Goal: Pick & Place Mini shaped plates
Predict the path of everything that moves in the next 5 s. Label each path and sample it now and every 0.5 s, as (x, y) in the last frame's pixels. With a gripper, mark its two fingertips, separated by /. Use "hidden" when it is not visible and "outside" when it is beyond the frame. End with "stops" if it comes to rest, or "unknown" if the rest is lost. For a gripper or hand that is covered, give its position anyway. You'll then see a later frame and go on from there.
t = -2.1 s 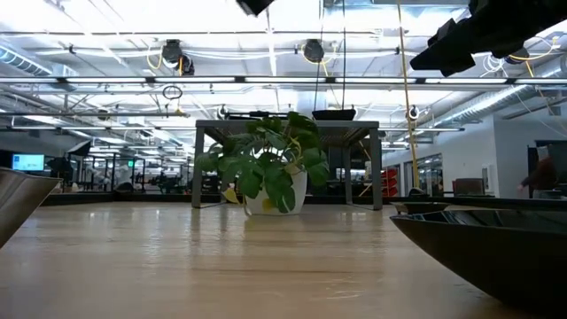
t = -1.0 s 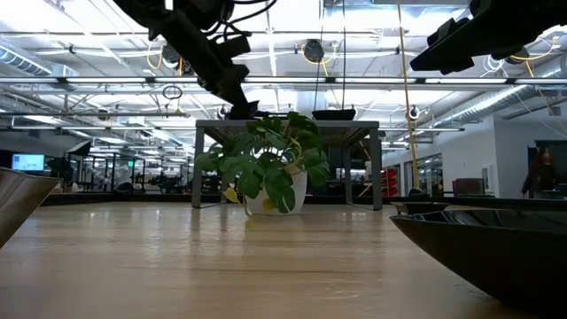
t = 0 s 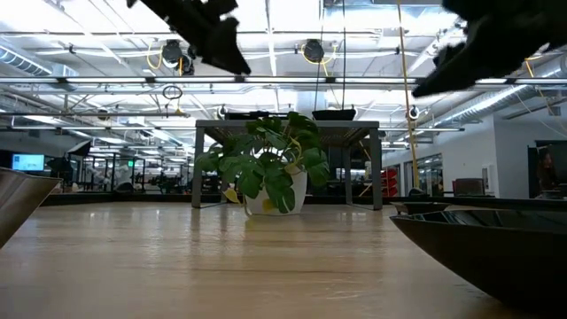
small black square plate: (421, 211) (421, 211) (421, 211) (421, 211) (408, 196) (333, 194) (273, 208) (270, 222) stops
robot's left gripper: (243, 74)/(251, 74) (257, 39)/(260, 26) (257, 24)/(258, 8) (251, 1)/outside outside outside outside (212, 15)/outside (219, 147)/(184, 152) (256, 204)/(222, 226) (256, 207)/(236, 224)
robot's right gripper: (428, 84)/(417, 91) (427, 176)/(420, 172) (431, 212)/(424, 205) (425, 209)/(424, 207) (418, 190)/(418, 190) (355, 191)/(355, 191) (306, 212)/(302, 210) (338, 151)/(315, 151) (390, 79)/(374, 84) (432, 74)/(418, 82) (445, 70)/(432, 79)

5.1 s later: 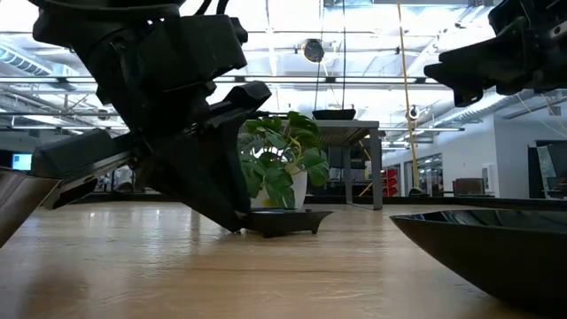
small black square plate: (276, 222) (286, 163) (290, 19) (263, 74) (242, 104) (241, 105) (242, 115) stops
robot's left gripper: (251, 212)/(238, 222) (245, 190)/(244, 190) (278, 25)/(278, 25) (262, 74)/(262, 74) (241, 104)/(242, 104) (241, 107)/(241, 107) (239, 103)/(243, 105) (255, 70)/(257, 60) (171, 112)/(163, 91) (24, 185)/outside outside
robot's right gripper: (445, 72)/(432, 81) (445, 71)/(433, 82) (448, 90)/(435, 100) stops

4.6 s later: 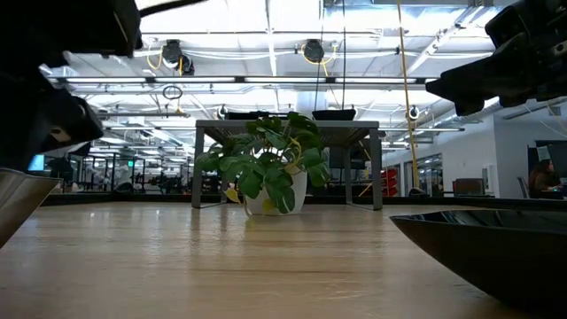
deep black square bowl: (2, 213) (2, 213) (1, 211) (4, 211) (33, 219) (183, 214) (219, 211) stops
robot's left gripper: (5, 191)/outside outside outside outside (7, 219)/(4, 218) (194, 203)/(193, 203) (231, 200)/(230, 197) (267, 82)/(263, 59) (269, 49)/(263, 26) (296, 57)/(300, 46) (297, 56)/(301, 45)
robot's right gripper: (448, 92)/(435, 99) (448, 92)/(435, 99) (448, 92)/(435, 99) (448, 93)/(435, 100) (448, 92)/(435, 99) (448, 92)/(435, 99) (448, 92)/(435, 99) (449, 94)/(436, 101) (449, 94)/(436, 100) (445, 57)/(432, 68) (444, 15)/(431, 32)

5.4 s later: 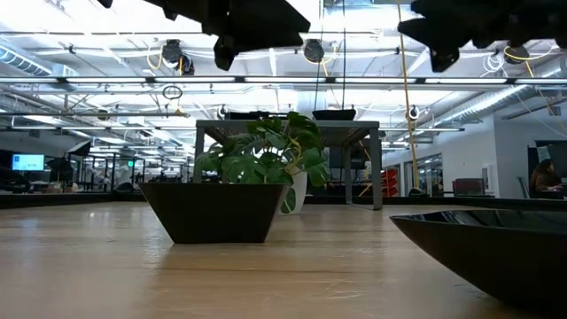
deep black square bowl: (216, 212) (216, 212) (216, 212) (214, 212) (209, 212) (209, 199) (233, 132) (256, 66) (287, 18) (337, 48) (338, 93)
robot's left gripper: (303, 37)/(307, 24) outside outside outside outside outside outside outside outside outside outside
robot's right gripper: (413, 10)/(402, 27) (350, 63)/(339, 73) (325, 151)/(301, 137) (333, 177)/(303, 149) (297, 202)/(273, 168) (299, 216)/(275, 191) (282, 199)/(281, 198) (279, 77)/(279, 77) outside (341, 32)/(341, 32) (339, 84)/(339, 84)

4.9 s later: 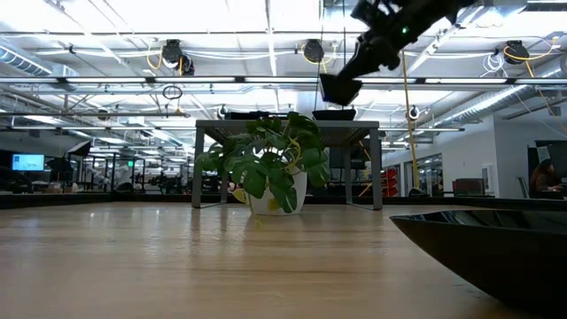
deep black square bowl: (339, 90) (330, 107) (332, 114) stops
black boat-shaped dish: (518, 257) (518, 257) (518, 257) (518, 257) (518, 257) (518, 257) (518, 257) (520, 256) (524, 254) (507, 249) (514, 249)
robot's right gripper: (339, 76)/(339, 76) (329, 97)/(329, 97) (328, 91)/(328, 89) (334, 52)/(334, 53) (393, 4)/(378, 17) (439, 38)/(399, 72) (465, 73)/(408, 126) outside/(504, 199) (526, 155)/(446, 180) (563, 217)/(481, 231) (551, 223)/(485, 235)

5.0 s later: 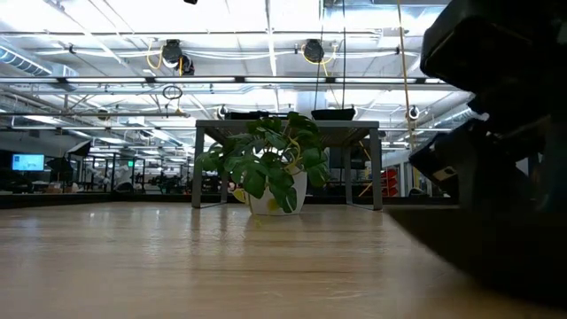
black boat-shaped dish: (514, 249) (536, 243) (538, 236) (458, 227) (379, 218) (331, 213) (331, 213) (331, 213) (329, 213) (324, 212) (322, 212)
robot's left gripper: outside outside outside outside outside outside (279, 41)/(266, 35) (287, 51)/(272, 48) (284, 56)/(274, 46) stops
robot's right gripper: (551, 223)/(485, 235) (545, 243)/(505, 247) (522, 237)/(520, 237) (403, 227)/(403, 228) (362, 172)/(362, 174) (370, 89)/(360, 103) (396, 77)/(380, 95) (418, 141)/(394, 144) (386, 208)/(364, 189) (366, 209)/(350, 189) (369, 217)/(362, 208)

